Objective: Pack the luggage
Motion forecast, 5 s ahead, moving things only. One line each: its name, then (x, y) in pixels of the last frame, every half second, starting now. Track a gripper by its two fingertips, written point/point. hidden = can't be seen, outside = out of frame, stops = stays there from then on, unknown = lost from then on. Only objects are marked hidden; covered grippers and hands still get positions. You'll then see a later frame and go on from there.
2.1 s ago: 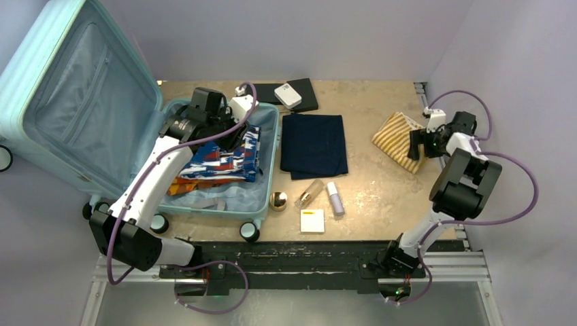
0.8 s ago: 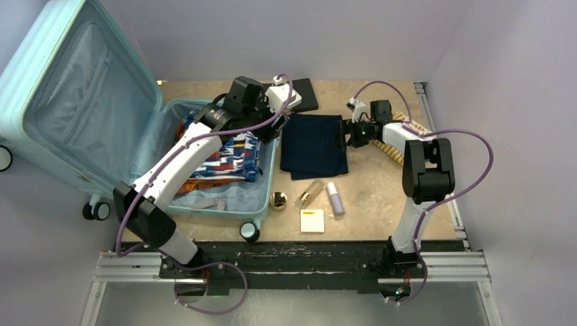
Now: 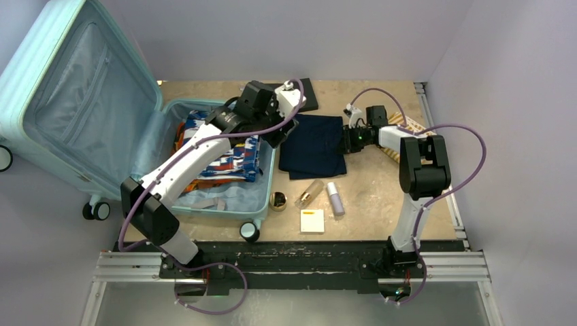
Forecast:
folded navy cloth: (313, 146) (325, 147) (340, 144) (348, 142) (347, 142) (346, 142) (346, 142) (346, 142) (346, 144) (345, 146) (339, 149)
robot's left gripper: (274, 123)/(286, 138) (288, 126)/(301, 139) (299, 119)/(320, 134) (303, 119)/(324, 127) (300, 124)/(319, 125) (302, 136)/(320, 135) (304, 143)/(321, 140) (308, 144)/(325, 141) (316, 145)/(332, 142) (326, 148)/(327, 148) (318, 147)/(320, 148)
robot's right gripper: (335, 153)/(337, 152) (346, 150)/(346, 150) (365, 141)/(379, 139) (344, 137)/(359, 124) (319, 166)/(326, 148) (319, 168)/(325, 153) (322, 165)/(324, 160) (323, 160)/(323, 159) (325, 151)/(325, 151) (323, 163)/(330, 146) (335, 151)/(350, 125)

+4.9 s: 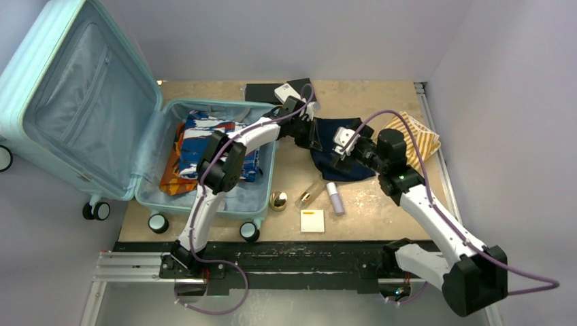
folded navy cloth: (343, 150) (322, 148) (293, 140) (267, 132) (243, 134) (229, 139) (225, 141) stops
robot's left gripper: (320, 149)/(322, 149) (306, 140)/(307, 141) (284, 130)/(286, 131) (252, 120)/(254, 121) (214, 128)/(215, 128) (204, 136)/(206, 137) (199, 135)/(203, 136) (183, 125)/(198, 132) (197, 172)/(199, 173) (188, 135)/(204, 144) (214, 134)/(230, 146)
robot's right gripper: (332, 152)/(346, 127) (336, 150)/(354, 126) (336, 151)/(354, 127) (337, 150)/(355, 127) (337, 150)/(356, 127) (337, 150)/(356, 127) (337, 150)/(356, 127) (337, 151)/(356, 128) (342, 144)/(364, 124) (365, 127)/(388, 112) (407, 130)/(431, 121)

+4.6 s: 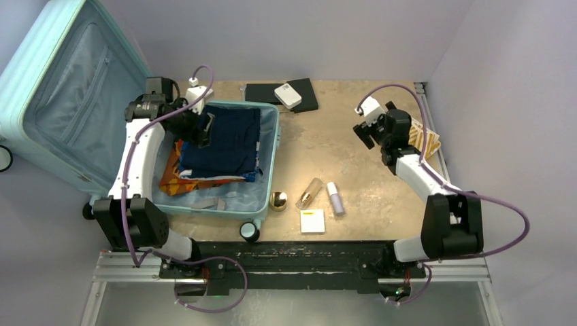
yellow striped cloth: (408, 141) (407, 141) (406, 141) (406, 141) (407, 139) (409, 137) (407, 135) (384, 132) (364, 132) (345, 132) (333, 134)
robot's left gripper: (194, 132)/(210, 142) (214, 135)/(230, 146) (219, 136)/(235, 148) (221, 137)/(237, 149) (235, 128)/(253, 141) (277, 101)/(296, 111) (300, 118)/(320, 123) (313, 120)/(333, 121) (316, 132)/(335, 126) (313, 140)/(332, 132) (313, 132)/(332, 123)
robot's right gripper: (370, 132)/(392, 117) (415, 129)/(437, 122) (432, 145)/(451, 142) (438, 132)/(461, 127) (401, 146)/(420, 130) (397, 162)/(412, 145) (405, 153)/(406, 152) (392, 142)/(392, 141) (348, 137)/(349, 136) (335, 135)/(336, 134) (330, 141)/(331, 140)

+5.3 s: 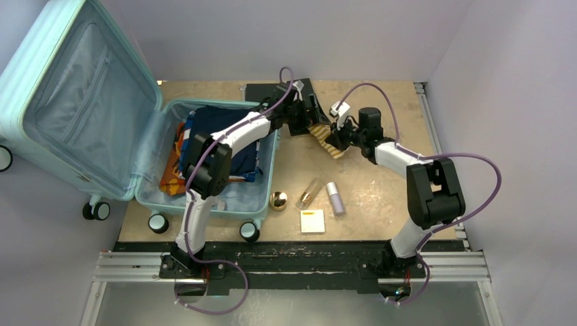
yellow striped cloth: (329, 136) (324, 137) (317, 120) (238, 92) (234, 105) (223, 126) (219, 131) (216, 134) stops
robot's left gripper: (310, 131)/(330, 123) (318, 131)/(322, 129) (315, 114)/(317, 114) (230, 88)/(232, 87) (227, 106)/(229, 105) (211, 131)/(212, 129) (197, 137)/(212, 124) (189, 97)/(191, 96) (199, 120)/(200, 120) (185, 126)/(186, 126) (210, 101)/(211, 101)
robot's right gripper: (326, 139)/(327, 139) (320, 141)/(321, 140) (318, 139)/(333, 118) (326, 136)/(344, 116) stops

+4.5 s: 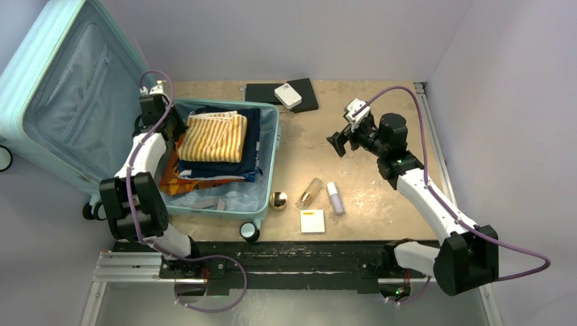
robot's left gripper: (184, 126)/(185, 126) (213, 101)/(213, 101) (226, 126)/(227, 126) (219, 127)/(220, 127) (223, 116)/(224, 116) (239, 115)/(240, 116) (249, 122)/(250, 122) (235, 95)/(242, 97) (203, 121)/(205, 120) (198, 118)/(206, 117) (174, 98)/(201, 100)
robot's right gripper: (328, 137)/(347, 117) (328, 138)/(347, 118) (328, 138)/(347, 118) (328, 138)/(347, 118) (328, 138)/(347, 118) (328, 138)/(347, 117) (328, 138)/(347, 117) (328, 138)/(347, 117) (328, 139)/(347, 119) (328, 144)/(346, 123) (337, 165)/(351, 144)

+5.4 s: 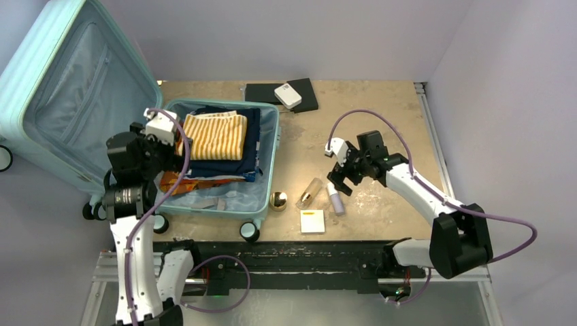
lavender bottle with white cap: (335, 198) (335, 198) (336, 200) (346, 213) (356, 227) (360, 240) (362, 247) stops
robot's left gripper: (157, 140)/(190, 149) (145, 157)/(182, 166) (149, 151)/(183, 159) (135, 124)/(171, 130) (154, 132)/(187, 142) (169, 141)/(198, 152) (172, 144)/(201, 154) (174, 147)/(202, 157) stops
robot's right gripper: (336, 188)/(346, 166) (333, 192)/(344, 171) (332, 191)/(342, 172) (336, 191)/(343, 178) (346, 189)/(352, 163) (376, 215)/(364, 190) (361, 220)/(349, 197) (348, 222)/(334, 198) (340, 228)/(325, 204) (340, 218)/(335, 210) (359, 214)/(359, 214)

